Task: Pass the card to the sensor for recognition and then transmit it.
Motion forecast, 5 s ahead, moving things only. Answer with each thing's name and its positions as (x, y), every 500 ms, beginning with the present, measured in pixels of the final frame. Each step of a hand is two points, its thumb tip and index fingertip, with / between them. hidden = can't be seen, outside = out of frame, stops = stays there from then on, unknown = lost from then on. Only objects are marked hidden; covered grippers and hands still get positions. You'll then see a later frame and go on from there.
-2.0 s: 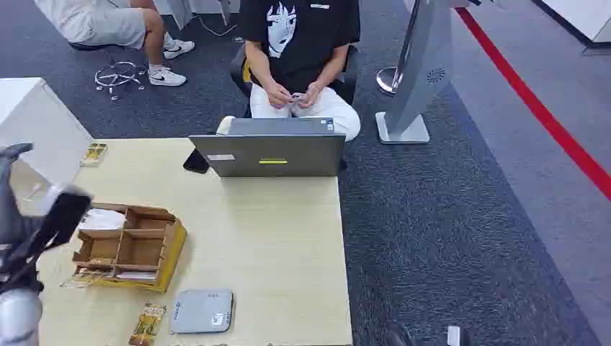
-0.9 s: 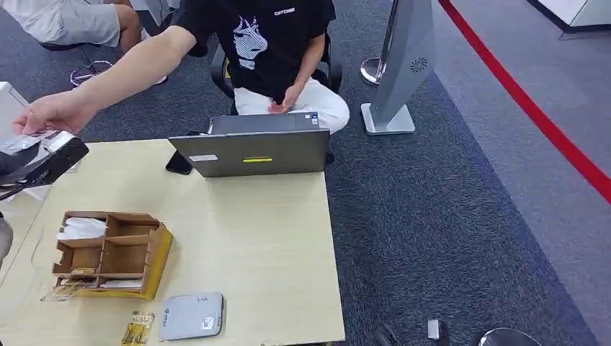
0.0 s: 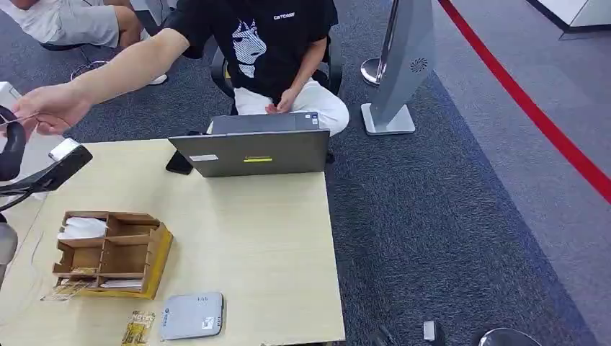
white ID card: (16, 120) (10, 121) (16, 139) (44, 218) (61, 244) (100, 266) (134, 287) (143, 298) (152, 308) (159, 314) (162, 313)
left robot hand: (15, 124)/(12, 117) (15, 125)/(12, 118) (22, 141)/(18, 134) (52, 216)/(45, 210) (71, 242)/(63, 236) (109, 265)/(101, 258) (141, 285)/(134, 278) (150, 295)/(143, 288) (158, 305)/(152, 298) (164, 311)/(159, 304) (167, 311)/(162, 303)
human hand on the left: (21, 115)/(15, 120) (234, 92)/(229, 97) (215, 77)/(209, 83) (221, 80)/(216, 87) (229, 91)/(227, 98) (232, 96)/(229, 103) (233, 99)/(230, 108) (229, 97)/(227, 105) (226, 95)/(223, 103) (223, 93)/(220, 101) (221, 92)/(219, 99)
human hand on the right: (276, 105)/(266, 110) (280, 111)/(276, 118) (274, 101)/(270, 107) (271, 99)/(266, 105) (272, 102)/(265, 108) (275, 105)/(268, 111) (276, 108)/(271, 114) (273, 108)/(268, 114) (270, 107)/(265, 114) stops

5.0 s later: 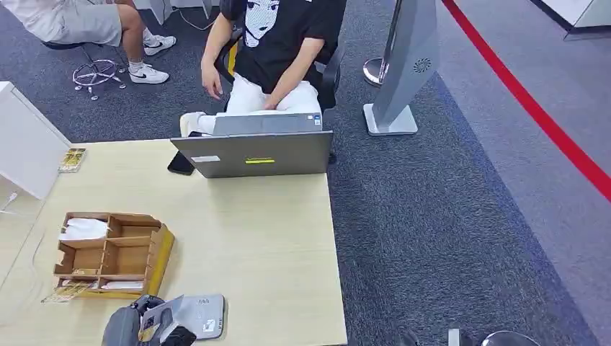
white ID card: (162, 313) (144, 286) (72, 179) (80, 168) (87, 157) (99, 150) (126, 157) (136, 161) stops
left robot hand: (167, 311)/(162, 303) (149, 284)/(144, 276) (78, 179)/(71, 171) (74, 177)/(61, 166) (70, 175)/(51, 162) (68, 176)/(38, 155) (73, 191)/(14, 144) (95, 230)/(55, 167) (72, 289)/(41, 228) (58, 313)/(29, 253) (49, 309)/(11, 249)
human hand on the left: (221, 92)/(219, 99) (215, 90)/(212, 98) (188, 92)/(179, 101) (155, 110)/(143, 117) (123, 127)/(106, 134) (103, 139)/(84, 146) (137, 132)/(120, 139) (181, 94)/(179, 98) (183, 62)/(182, 69) (241, 96)/(238, 104) (241, 115)/(237, 120)
human hand on the right: (265, 106)/(261, 113) (267, 106)/(262, 113) (272, 108)/(266, 114) (276, 110)/(271, 116) (280, 112)/(276, 118) (282, 112)/(279, 119) (277, 109)/(273, 116) (273, 107)/(269, 114) (270, 106)/(267, 112) (275, 107)/(272, 114) (285, 112)/(281, 118)

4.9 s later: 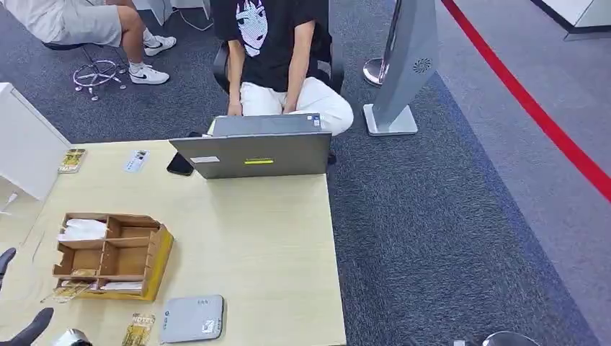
left robot hand: (51, 310)/(13, 249) (43, 307)/(1, 249) (31, 316)/(6, 256) (28, 322)/(13, 261) (46, 333)/(32, 272) (54, 338)/(37, 277) (57, 337)/(37, 277) (52, 331)/(27, 271) (48, 326)/(22, 266) (50, 326)/(26, 266) (53, 320)/(25, 263)
human hand on the left: (241, 115)/(237, 120) (242, 114)/(238, 120) (229, 113)/(222, 117) (223, 115)/(215, 117) (226, 116)/(217, 120) (229, 117)/(220, 120) (226, 116)/(218, 119) (224, 116)/(216, 119) (227, 116)/(219, 120) stops
human hand on the right: (284, 112)/(281, 119) (285, 111)/(282, 118) (278, 110)/(273, 116) (274, 110)/(269, 117) (273, 112)/(268, 118) (275, 113)/(270, 119) (273, 112)/(268, 119) (271, 112)/(266, 119) (275, 112)/(270, 119) stops
bystander's hand: outside outside outside outside outside (92, 13)/(89, 22) (81, 17)/(78, 27) (66, 20)/(64, 31) (57, 21)/(53, 33) (66, 37)/(64, 47) (81, 53)/(79, 62)

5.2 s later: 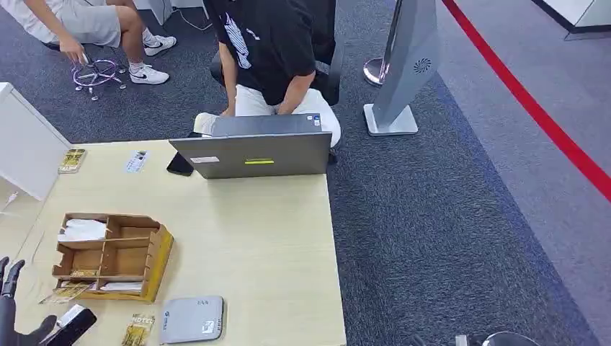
gold hotel key card: (65, 292) (65, 292) (65, 292) (65, 292) (65, 292) (65, 292) (65, 292) (66, 290) (70, 284) (69, 272) (69, 248)
gold hotel key card: (72, 160) (72, 160) (72, 160) (72, 160) (71, 160) (70, 160) (84, 187) (116, 287) (121, 290) (123, 287) (124, 284)
left robot hand: (53, 317)/(23, 261) (52, 308)/(20, 252) (45, 309)/(21, 251) (49, 307)/(39, 248) (58, 306)/(52, 248) (69, 305)/(63, 248) (74, 305)/(68, 248) (73, 299)/(68, 253) (69, 284)/(68, 273) (68, 278)/(71, 269) (61, 255)/(64, 245)
human hand on the left: (230, 117)/(221, 121) (228, 117)/(220, 121) (230, 117)/(221, 121) (224, 113)/(215, 117) (160, 130)/(150, 132) (82, 152)/(71, 154) (87, 196)/(80, 205) (117, 272)/(101, 275) (103, 212)/(93, 213) (100, 143)/(91, 158) (78, 187)/(56, 210)

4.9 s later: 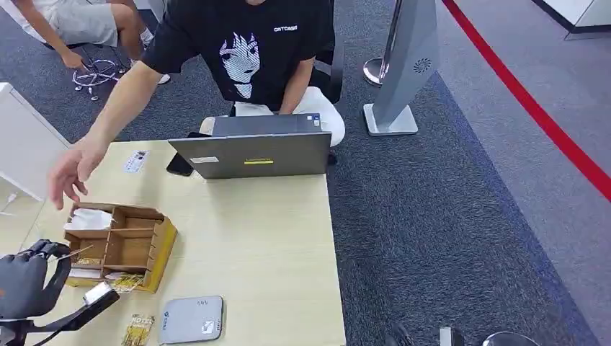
gold hotel key card: (73, 253) (52, 227) (65, 199) (153, 111) (259, 83) hidden hidden hidden hidden hidden hidden
left robot hand: (65, 260)/(68, 250) (48, 233)/(51, 225) (47, 229)/(43, 210) (62, 245)/(33, 189) (62, 248)/(23, 193) outside outside outside outside outside outside
human hand on the left: (82, 179)/(59, 207) (62, 220)/(44, 219) (71, 194)/(55, 196) (148, 111)/(137, 119) (252, 75)/(250, 83) (257, 63)/(253, 73) (268, 71)/(263, 85) (272, 70)/(264, 87) stops
human hand on the right: outside outside outside outside (256, 87)/(252, 97) (257, 66)/(251, 75) (267, 75)/(261, 82) (267, 75)/(263, 83) (265, 74)/(262, 82) stops

